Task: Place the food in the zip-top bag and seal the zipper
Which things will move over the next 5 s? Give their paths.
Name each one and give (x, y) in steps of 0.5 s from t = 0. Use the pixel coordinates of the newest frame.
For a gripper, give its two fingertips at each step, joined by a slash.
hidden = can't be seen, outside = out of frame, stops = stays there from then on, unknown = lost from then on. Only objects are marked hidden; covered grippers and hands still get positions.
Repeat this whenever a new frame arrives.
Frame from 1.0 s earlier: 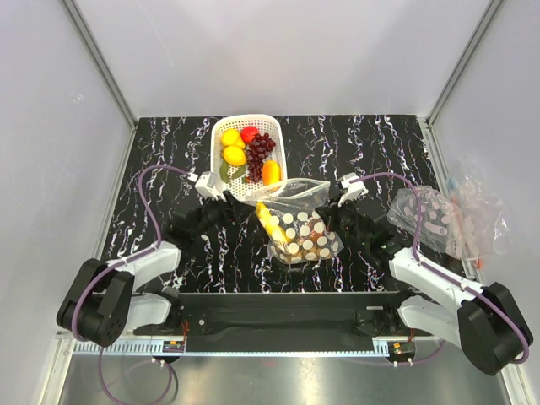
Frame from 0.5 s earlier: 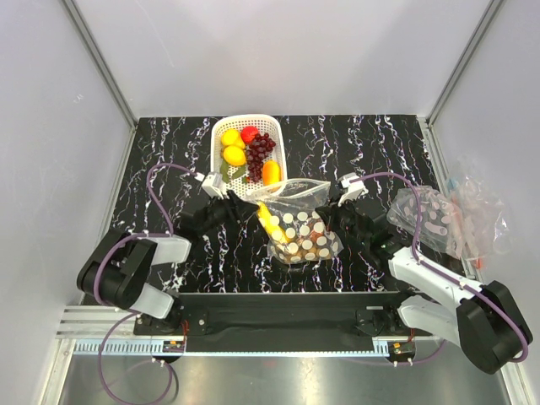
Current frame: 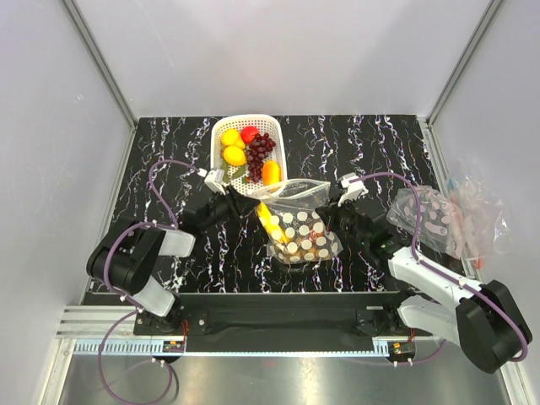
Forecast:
polka-dot zip-top bag with food: (295, 220) (299, 219) (295, 204) (296, 209) (298, 211) (299, 212) (299, 213) (297, 214) (297, 214) (296, 215) (291, 216)
robot's left gripper: (254, 199)/(259, 199) (260, 195)/(260, 195) (272, 172)/(272, 172) (274, 180)/(274, 180) (275, 185)/(275, 185) (274, 186)/(274, 186) (274, 186)/(274, 187) (275, 186)/(275, 187) (275, 187)/(275, 187) (276, 188)/(276, 188) (270, 185)/(270, 185)
robot's right gripper: (317, 208)/(317, 208) (313, 211)/(328, 206) (313, 185)/(325, 175) (282, 178)/(289, 168) (271, 184)/(275, 173) (271, 183)/(273, 177) (271, 179)/(271, 179) (269, 180)/(269, 180) (268, 180)/(269, 179) (273, 180)/(273, 180) (281, 187)/(281, 187)

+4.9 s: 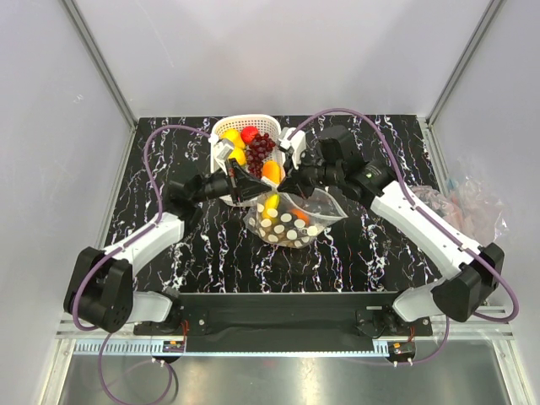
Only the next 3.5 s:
polka-dot zip-top bag with food: (292, 216) (285, 216) (277, 218) (266, 213) (257, 210) (252, 202) stops
robot's left gripper: (271, 186)/(271, 186) (261, 179)/(261, 179) (247, 180)/(247, 180) (238, 181)/(238, 181) (206, 180)/(227, 179) (186, 178)/(211, 177) (180, 208)/(208, 210) unknown
robot's right gripper: (280, 187)/(280, 187) (297, 197)/(297, 197) (320, 218)/(320, 218) (320, 214)/(320, 214) (298, 183)/(319, 174) (323, 188)/(351, 180) (342, 213)/(370, 208) unknown

